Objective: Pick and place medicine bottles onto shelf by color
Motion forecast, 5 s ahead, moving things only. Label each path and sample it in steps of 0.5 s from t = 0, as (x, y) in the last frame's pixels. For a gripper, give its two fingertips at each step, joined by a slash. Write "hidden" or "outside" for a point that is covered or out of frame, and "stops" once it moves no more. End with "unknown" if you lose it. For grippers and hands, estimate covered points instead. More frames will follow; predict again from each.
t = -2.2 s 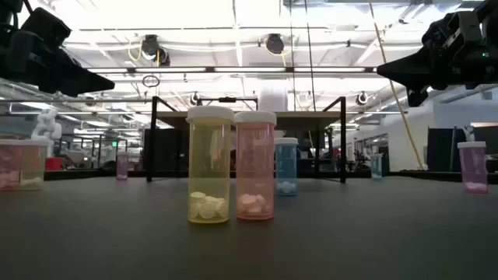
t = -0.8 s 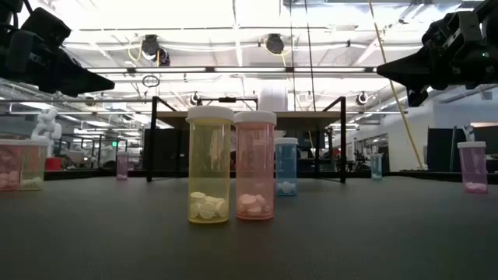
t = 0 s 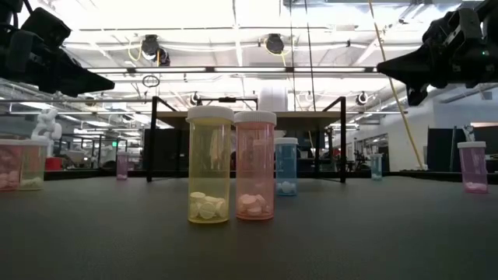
left gripper: (114, 86)/(114, 83) (115, 85)/(115, 83) (117, 74)/(117, 72) (118, 32)/(118, 29) (129, 29)/(129, 25) (159, 30)/(158, 25) (171, 25)/(172, 25) (169, 7)/(168, 41) (112, 41)/(105, 73) (58, 109)/(64, 105) (38, 134)/(55, 136)
right gripper: (377, 66)/(377, 69) (373, 64)/(373, 67) (359, 68)/(360, 70) (345, 33)/(345, 36) (337, 39)/(338, 42) (321, 0)/(324, 0) (323, 0)/(327, 0) outside outside (296, 0)/(297, 12) (292, 0)/(293, 12)

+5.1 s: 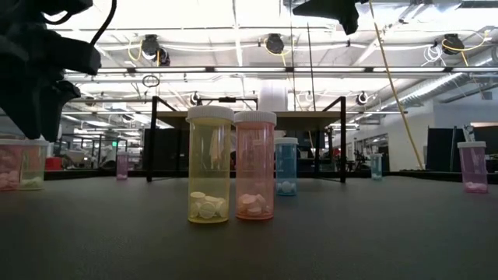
yellow pill bottle: (33, 165) (36, 165) (35, 165) (36, 165) (51, 147) (97, 97) (142, 58) (174, 45) (196, 57) (194, 69) (192, 82)
left gripper: (34, 139)/(53, 142) (37, 148)/(54, 146) (33, 149)/(53, 148) (31, 150)/(51, 148) (48, 131)/(61, 128) (92, 80)/(101, 77) (135, 44)/(143, 42) (168, 33)/(175, 33) (191, 47)/(198, 47) (189, 60)/(196, 59) (186, 73)/(194, 72)
right gripper: (291, 0)/(293, 12) (290, 0)/(292, 12) (288, 0)/(291, 14) (287, 1)/(291, 16) (287, 1)/(291, 16) (287, 3)/(292, 19) (288, 8)/(295, 25) (291, 15)/(299, 32) (299, 38)/(306, 51) (301, 51)/(309, 62) (303, 64)/(312, 73)

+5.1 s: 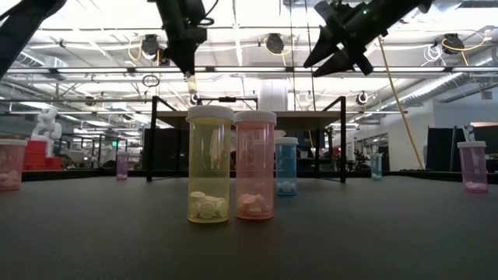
yellow pill bottle: (191, 84) (195, 93) (198, 102) (200, 107) stops
left gripper: (186, 75)/(194, 75) (190, 84)/(198, 84) (193, 93)/(202, 94) (195, 99)/(204, 100) (195, 99)/(205, 100) (195, 99)/(205, 100) outside outside outside outside (248, 34)/(249, 56)
right gripper: (303, 66)/(313, 75) (306, 70)/(315, 78) (308, 73)/(318, 81) (309, 75)/(319, 83) (308, 75)/(319, 83) (306, 72)/(315, 80) (301, 63)/(309, 73) (295, 55)/(302, 66) (302, 38)/(307, 48) (317, 17)/(321, 22) (330, 0)/(333, 2)

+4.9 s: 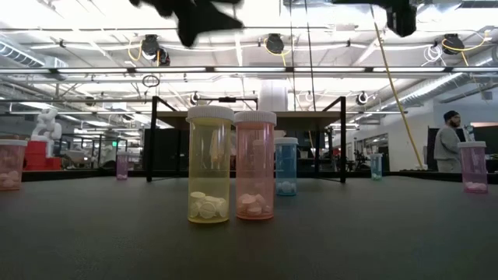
purple-pink pill bottle: (261, 161) (261, 161) (261, 161) (261, 161) (261, 161) (261, 161) (261, 161) (259, 115) (255, 66) (234, 83) (233, 107)
left gripper: (242, 1)/(244, 26) (260, 100)/(255, 111) (260, 131)/(251, 135) (255, 139)/(248, 142) (259, 139)/(253, 141) (262, 141)/(256, 143) (261, 142)/(258, 144) (265, 96)/(260, 102) (260, 50)/(252, 57) (239, 70)/(232, 75) (237, 97)/(230, 101)
right gripper: (328, 0)/(331, 2) (327, 0)/(330, 7) (325, 0)/(327, 10) (325, 0)/(327, 9) (325, 0)/(327, 9) (325, 0)/(327, 9) (325, 0)/(327, 9) (324, 0)/(326, 11) (314, 6)/(319, 26) (301, 32)/(307, 49) (300, 52)/(307, 67)

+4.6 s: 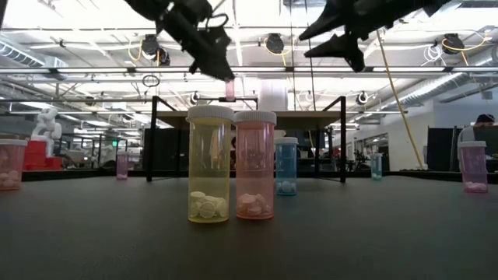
purple-pink pill bottle: (230, 89) (233, 108) stops
left gripper: (234, 77)/(227, 82) (237, 98)/(230, 101) (238, 101)/(230, 103) (238, 102)/(230, 104) (238, 102)/(230, 104) (237, 99)/(225, 102) (237, 87)/(227, 91) (232, 48)/(223, 57) (226, 2)/(217, 19) outside outside
right gripper: (299, 38)/(304, 54) (300, 52)/(307, 67) (300, 54)/(307, 68) (300, 54)/(307, 68) (300, 54)/(307, 68) (300, 54)/(307, 68) (300, 54)/(307, 68) (298, 46)/(303, 61) (295, 35)/(298, 51) (303, 13)/(304, 31) (307, 0)/(308, 19)

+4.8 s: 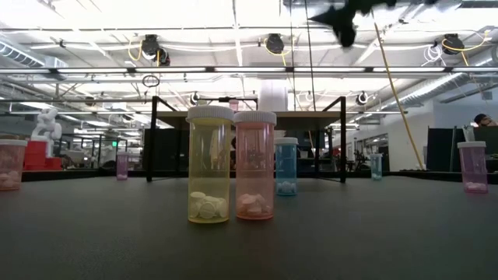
left gripper: outside outside (300, 109)/(316, 96) (289, 126)/(304, 113) (283, 133)/(296, 120) (289, 136)/(300, 125) (292, 140)/(301, 132) (291, 142)/(298, 137) (289, 143)/(295, 140) (287, 145)/(292, 141) (286, 145)/(291, 142)

